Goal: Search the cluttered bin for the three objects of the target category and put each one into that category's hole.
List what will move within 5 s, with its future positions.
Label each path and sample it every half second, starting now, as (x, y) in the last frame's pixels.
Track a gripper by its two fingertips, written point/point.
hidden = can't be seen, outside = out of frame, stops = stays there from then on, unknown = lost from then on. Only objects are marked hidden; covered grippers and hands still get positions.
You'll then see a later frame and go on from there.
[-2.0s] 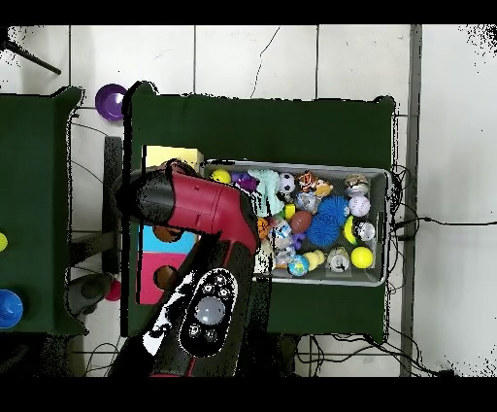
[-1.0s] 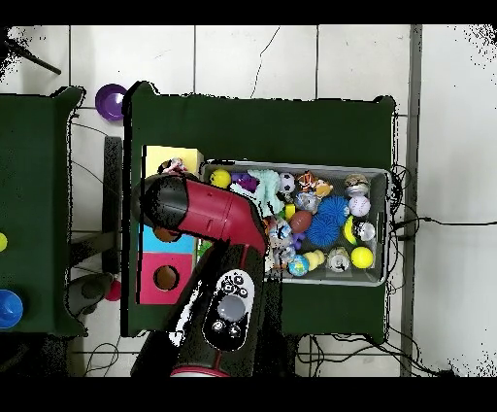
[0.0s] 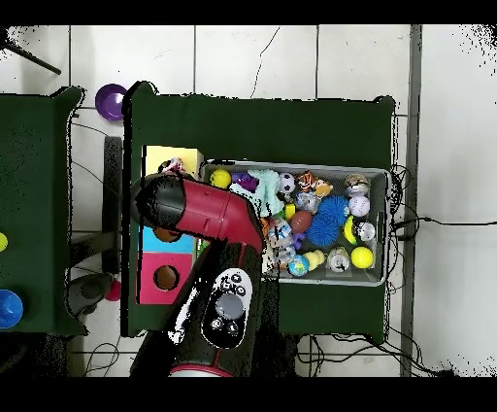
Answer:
robot gripper: (171, 188)/(183, 191) (173, 187)/(181, 189) (174, 185)/(179, 187) (173, 183)/(179, 185) (172, 183)/(178, 184) (171, 181)/(176, 183) (170, 181)/(175, 182) (170, 180)/(175, 181) (170, 177)/(175, 178) (170, 172)/(175, 174) (171, 169)/(176, 171)

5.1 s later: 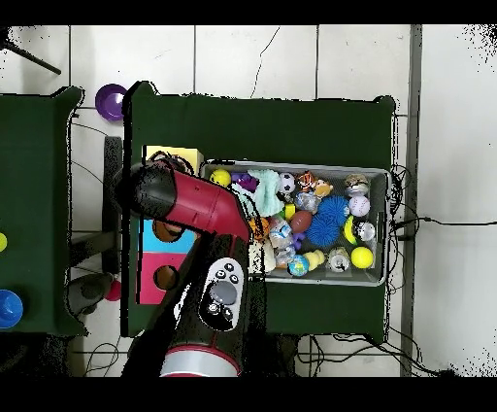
robot gripper: (171, 169)/(176, 170) (172, 169)/(177, 170) (172, 169)/(177, 171) (171, 171)/(177, 172) (171, 173)/(176, 174) (169, 176)/(175, 178) (169, 177)/(175, 179) (169, 178)/(174, 180) (169, 189)/(174, 191) (170, 201)/(175, 203) (172, 202)/(177, 204)

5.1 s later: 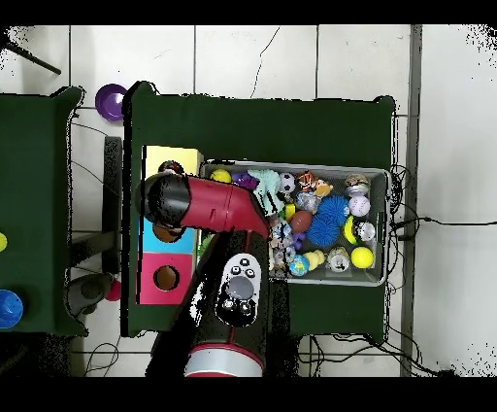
robot gripper: (172, 202)/(178, 204) (173, 194)/(179, 196) (173, 187)/(178, 188) (172, 183)/(178, 184) (172, 181)/(178, 183) (172, 179)/(178, 181) (172, 173)/(178, 175) (172, 163)/(178, 164) (172, 161)/(178, 163) (171, 170)/(177, 172) (171, 177)/(176, 179)

